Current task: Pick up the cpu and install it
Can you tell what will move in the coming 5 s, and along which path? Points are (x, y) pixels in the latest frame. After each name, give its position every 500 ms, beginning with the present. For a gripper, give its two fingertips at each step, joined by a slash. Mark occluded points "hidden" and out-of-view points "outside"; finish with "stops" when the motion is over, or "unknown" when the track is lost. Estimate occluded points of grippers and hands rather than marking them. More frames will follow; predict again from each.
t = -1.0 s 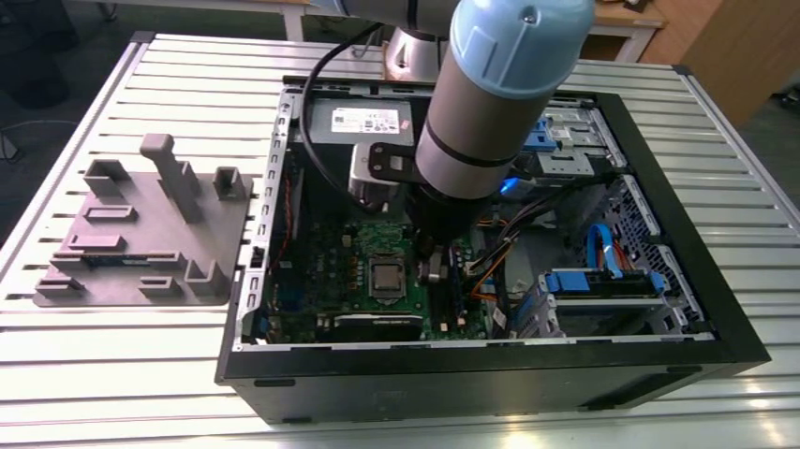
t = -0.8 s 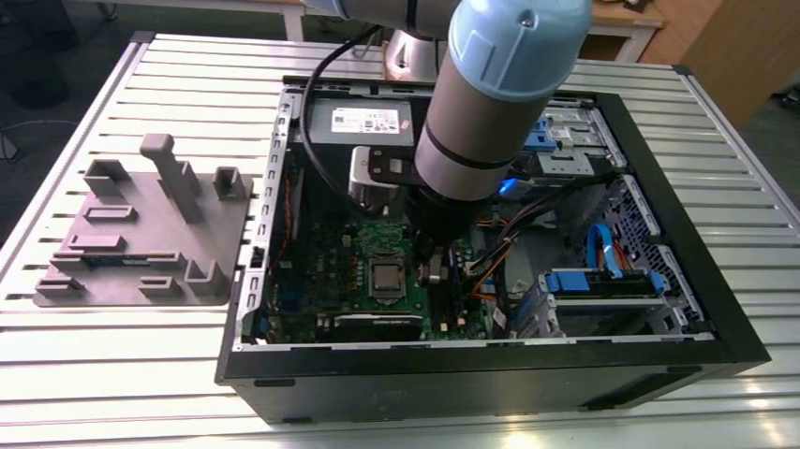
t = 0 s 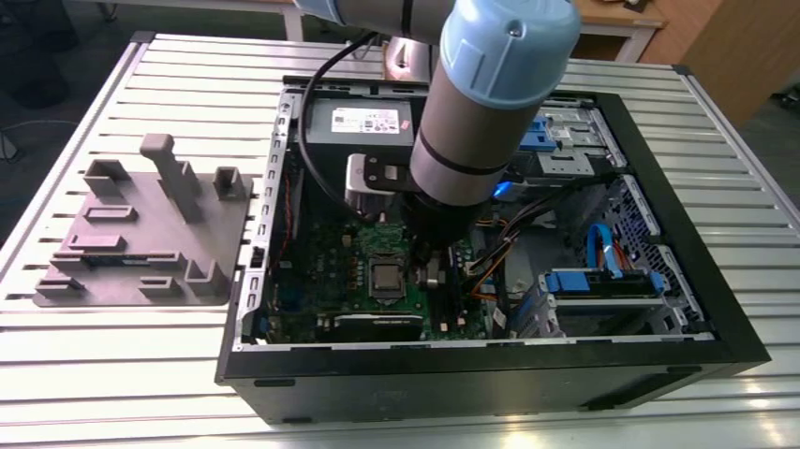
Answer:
gripper: (413, 273)/(413, 273) (413, 275)/(413, 275) (414, 278)/(414, 278) (414, 280)/(414, 280) (414, 283)/(414, 284) (413, 285)/(413, 286) stops

